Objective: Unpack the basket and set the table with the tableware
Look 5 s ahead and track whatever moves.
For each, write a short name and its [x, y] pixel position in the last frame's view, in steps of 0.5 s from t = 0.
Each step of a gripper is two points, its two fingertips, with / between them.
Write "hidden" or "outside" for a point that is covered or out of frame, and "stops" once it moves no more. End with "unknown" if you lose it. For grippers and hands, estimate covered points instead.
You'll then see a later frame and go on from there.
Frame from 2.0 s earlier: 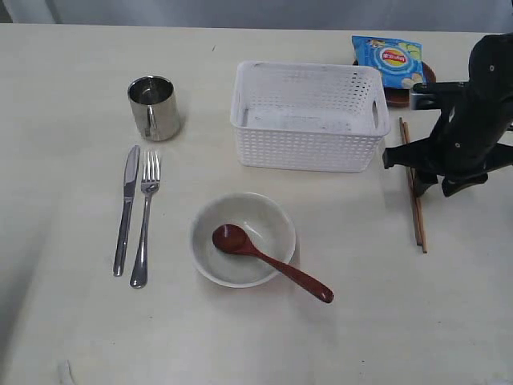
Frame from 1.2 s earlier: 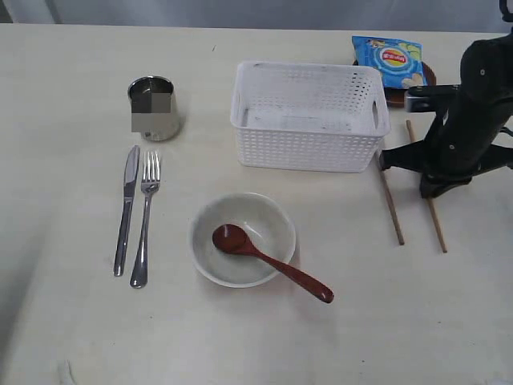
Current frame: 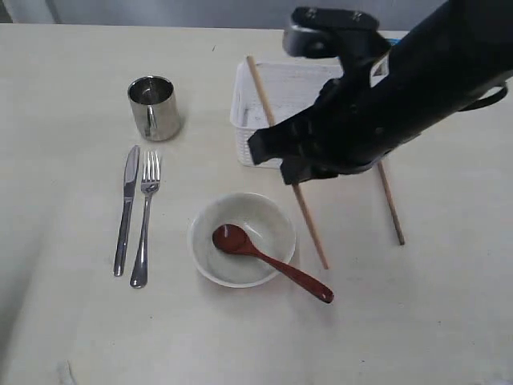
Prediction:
light wooden chopstick: [289, 163] [273, 192] [257, 221] [241, 249] stops
darker wooden chopstick: [384, 184] [384, 184] [384, 184] [384, 184] [384, 184] [384, 184] [384, 184] [384, 184] [384, 184] [394, 179] [415, 153]
white plastic basket: [309, 116] [309, 116] [309, 116] [309, 116] [309, 116] [309, 116] [309, 116] [309, 116] [309, 116] [302, 117] [288, 120]
robot's right gripper: [292, 168]/[298, 167] [244, 245]/[250, 244] [243, 252]/[248, 250] [243, 252]/[248, 250] [242, 248]/[247, 246] [234, 251]/[258, 243] [229, 172]/[257, 164] [430, 173]/[459, 167] [395, 214]/[418, 209] [394, 219]/[399, 218] [447, 190]/[452, 189]

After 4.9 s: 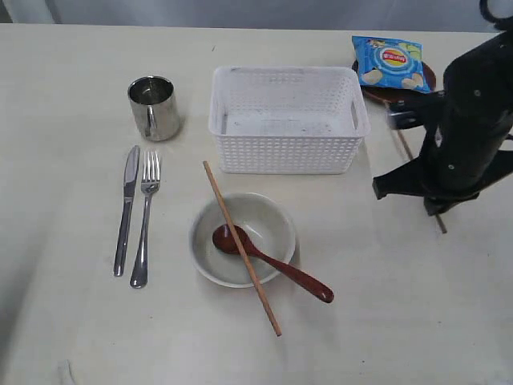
darker wooden chopstick: [415, 168] [416, 92] [311, 107] [255, 135] [259, 110] [272, 101] [260, 158] [248, 214] [249, 215] [250, 212] [251, 210]
white plastic basket: [288, 120] [288, 120] [288, 120] [288, 120] [291, 112] [297, 100] stops
robot's right gripper: [432, 206]/[437, 206] [430, 149]/[435, 148] [329, 185]/[333, 185] [277, 157]/[281, 156] [280, 154]/[284, 153] [303, 125]/[306, 124] [283, 187]/[288, 187] [268, 266]/[272, 266] [268, 267]/[273, 266] [269, 263]/[273, 263] [269, 260]/[274, 259]

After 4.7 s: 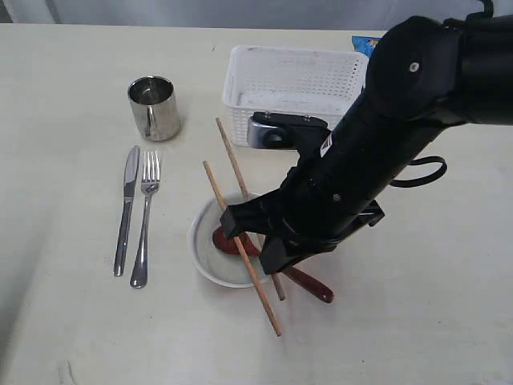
light wooden chopstick: [242, 249] [242, 249] [242, 249] [241, 249] [237, 251] [232, 252] stops
darker wooden chopstick: [250, 209] [251, 211] [252, 213] [252, 216] [247, 223] [243, 230] [240, 235] [240, 235] [241, 237] [246, 247] [247, 248]
robot's right gripper: [269, 260]/[274, 259] [269, 259]/[273, 259] [270, 264]/[275, 263] [272, 265]/[276, 264] [264, 269]/[286, 265] [247, 240]/[270, 236] [217, 182]/[239, 176] [193, 136]/[196, 135] [198, 137]/[200, 136] [206, 154]/[208, 153] [196, 129]/[198, 128]

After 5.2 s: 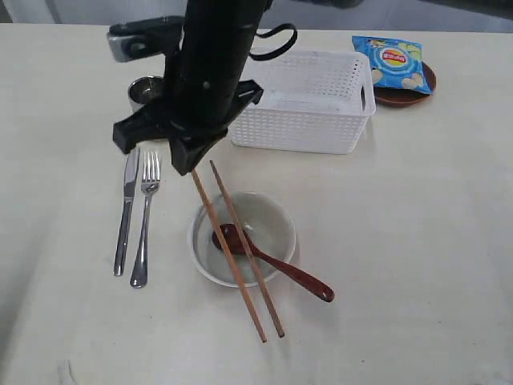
light wooden chopstick: [228, 253] [228, 253] [228, 253] [231, 252] [236, 250] stops
white plastic basket: [298, 99] [298, 99] [298, 99] [298, 99] [298, 99] [298, 99] [298, 99] [298, 99] [298, 99] [298, 99] [319, 74]
robot's right gripper: [179, 167]/[180, 166] [199, 230]/[199, 230] [195, 232]/[195, 232] [203, 238]/[203, 238] [215, 232]/[215, 232] [225, 224]/[225, 224] [222, 214]/[222, 214] [350, 43]/[350, 43] [335, 62]/[336, 61] [294, 113]/[305, 82] [300, 126]/[303, 114]

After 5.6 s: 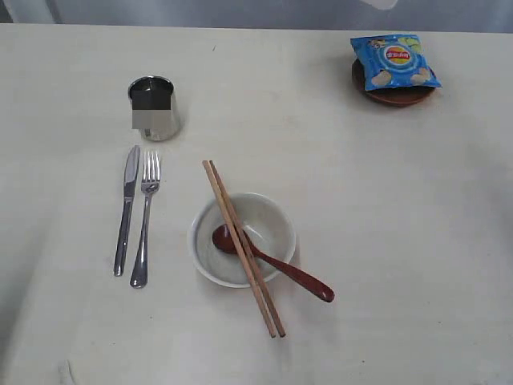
white plastic basket: [380, 2] [501, 40] [498, 66] [436, 62] [366, 75] [349, 85] [366, 89] [374, 91] [367, 93] [363, 94] [362, 94]
blue chip bag: [394, 62] [394, 62] [394, 62] [342, 67] [271, 79] [248, 87] stops
brown wooden plate: [394, 79] [394, 79] [394, 79] [341, 84] [272, 99] [250, 106] stops
robot's right gripper: outside [476, 38]/[477, 38] [453, 69]/[454, 69] [385, 69]/[386, 69] [319, 85]/[320, 84] [302, 97]/[303, 97] [339, 87]/[340, 87] [322, 90]/[323, 90] [310, 92]/[312, 93] [299, 94]/[313, 95] [299, 50]/[330, 52]

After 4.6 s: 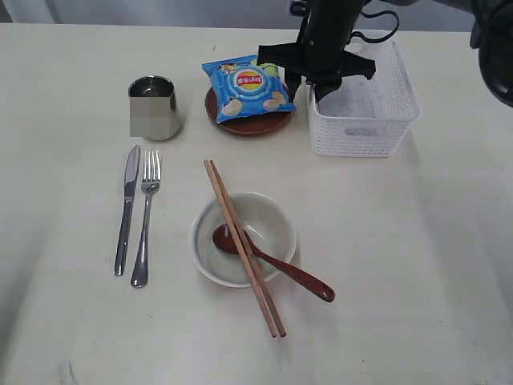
robot's right gripper: [291, 96]/[315, 99] [304, 26]/[336, 27] [337, 61]/[337, 61] outside outside outside outside outside outside outside outside

